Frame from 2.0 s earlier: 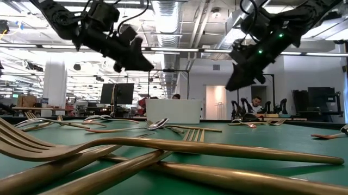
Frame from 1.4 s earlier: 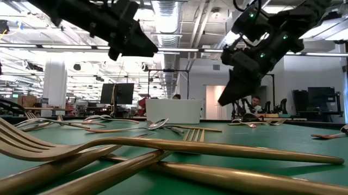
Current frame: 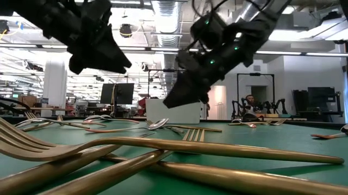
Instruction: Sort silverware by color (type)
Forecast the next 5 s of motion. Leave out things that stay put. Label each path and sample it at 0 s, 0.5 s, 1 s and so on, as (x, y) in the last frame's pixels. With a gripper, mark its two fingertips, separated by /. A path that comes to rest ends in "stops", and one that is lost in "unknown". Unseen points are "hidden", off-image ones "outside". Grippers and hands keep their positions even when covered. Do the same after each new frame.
silver spoon with orange handle tip: (134, 128) (135, 128) (135, 128) (127, 116) (124, 107) (125, 104) (123, 104) (118, 99) (99, 84) (35, 34) (3, 46)
robot's left gripper: (125, 72)/(129, 67) (122, 96)/(126, 94) (122, 96)/(126, 94) (125, 95)/(129, 93) (137, 94)/(140, 91) (138, 97)/(139, 96) (137, 99)/(137, 98) (137, 99)/(139, 97) (117, 91)/(117, 91) (41, 42)/(41, 42) outside
robot's right gripper: (165, 102)/(169, 106) (163, 107)/(169, 114) (162, 118)/(167, 123) (161, 112)/(162, 112) (160, 85)/(160, 85) (159, 84)/(159, 84) (156, 79)/(156, 79) (153, 74)/(153, 74) (162, 70)/(164, 71) (190, 79)/(192, 80) (193, 83)/(194, 84)

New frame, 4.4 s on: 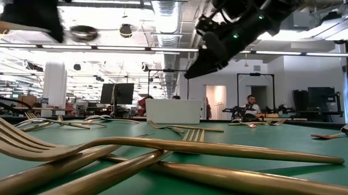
silver spoon with orange handle tip: (46, 30) (3, 46) hidden hidden hidden hidden hidden hidden hidden hidden hidden
robot's left gripper: (61, 42)/(62, 42) outside outside (23, 50)/(29, 45) (80, 63)/(88, 58) (111, 71)/(117, 68) (136, 87)/(139, 88) (151, 77)/(153, 77) (170, 56)/(173, 56) (165, 39)/(168, 38) (163, 36)/(165, 34)
robot's right gripper: (185, 76)/(188, 77) (193, 84)/(195, 84) (193, 84)/(195, 85) (193, 84)/(195, 86) (195, 88)/(198, 89) (220, 105)/(221, 105) (237, 93)/(241, 93) (240, 93)/(246, 92) (230, 88)/(236, 91) (235, 87)/(242, 92) (279, 88)/(289, 91)

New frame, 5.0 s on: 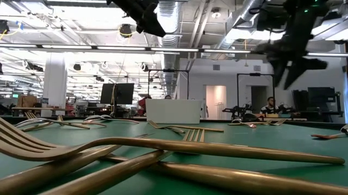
gold fork: (185, 127) (185, 127) (185, 127) (185, 127) (185, 127) (185, 127) (185, 127) (186, 127) (189, 127) (193, 127) (193, 127)
robot's left gripper: (163, 36)/(165, 34) (165, 34)/(167, 31) (165, 45)/(167, 44) (148, 43)/(150, 41) (132, 54)/(133, 52) (125, 61)/(126, 59) (134, 50)/(135, 46) (131, 44)/(133, 40) (118, 40)/(120, 37) (121, 37)/(123, 34) (124, 42)/(125, 40)
robot's right gripper: (275, 88)/(285, 90) (270, 82)/(274, 86) (258, 84)/(260, 89) (256, 88)/(263, 91) (269, 105)/(278, 107) (253, 103)/(262, 107) (201, 102)/(206, 108) (182, 114)/(185, 118) (176, 132)/(178, 132) (180, 109)/(183, 111) (178, 119)/(182, 120)

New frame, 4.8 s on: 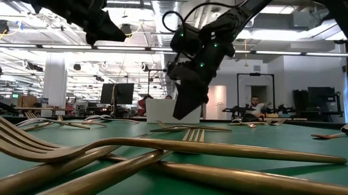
gold fork: (193, 127) (194, 127) (192, 127) (195, 127) (195, 127) (210, 121) (214, 123) (212, 126) (209, 129) (208, 128) (203, 127)
gold knife: (170, 129) (170, 129) (165, 129) stops
robot's right gripper: (174, 116)/(178, 119) (179, 126)/(182, 127) (176, 112)/(180, 114) (185, 117)/(188, 118) (197, 132)/(200, 132) (208, 120)/(209, 121) (266, 63)/(266, 63) (237, 68)/(241, 72) (191, 107)/(195, 110) (173, 124)/(178, 127) (171, 100)/(175, 104)

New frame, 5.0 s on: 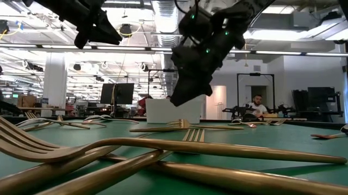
gold fork: (203, 127) (203, 127) (212, 114) (247, 41) hidden hidden hidden hidden hidden hidden hidden
gold knife: (164, 129) (164, 129) (170, 129) (178, 130) (181, 131) stops
robot's left gripper: (120, 43)/(122, 40) (119, 43)/(121, 41) (118, 44)/(120, 42) (117, 46)/(119, 44) (116, 46)/(119, 44) (112, 60)/(114, 59) (117, 53)/(120, 50) (127, 34)/(129, 31) (126, 34)/(128, 32) (124, 39)/(126, 37) (127, 28)/(129, 27)
robot's right gripper: (171, 100)/(175, 104) (177, 124)/(179, 126) (185, 112)/(186, 112) (239, 44)/(239, 44) outside outside outside outside (303, 45)/(318, 49) (271, 88)/(285, 94) (270, 97)/(284, 103)

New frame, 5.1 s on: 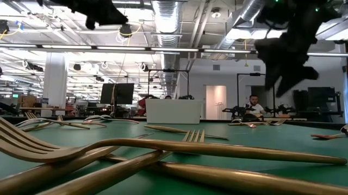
robot's left gripper: (126, 22)/(128, 20) (104, 22)/(104, 21) (99, 42)/(99, 42) (101, 33)/(101, 33) (95, 38)/(95, 37) (88, 71)/(88, 70) (94, 31)/(94, 30) (95, 34)/(95, 33) (96, 56)/(96, 56) (97, 60)/(97, 60) (97, 60)/(97, 60)
robot's right gripper: (265, 89)/(276, 97) (227, 31)/(229, 38) (226, 31)/(226, 35) (225, 28)/(225, 33) (226, 19)/(225, 23) (225, 20)/(225, 24) (225, 20)/(225, 25) (225, 20)/(224, 24) (224, 23)/(223, 27) (221, 18)/(221, 22) (222, 17)/(222, 21)

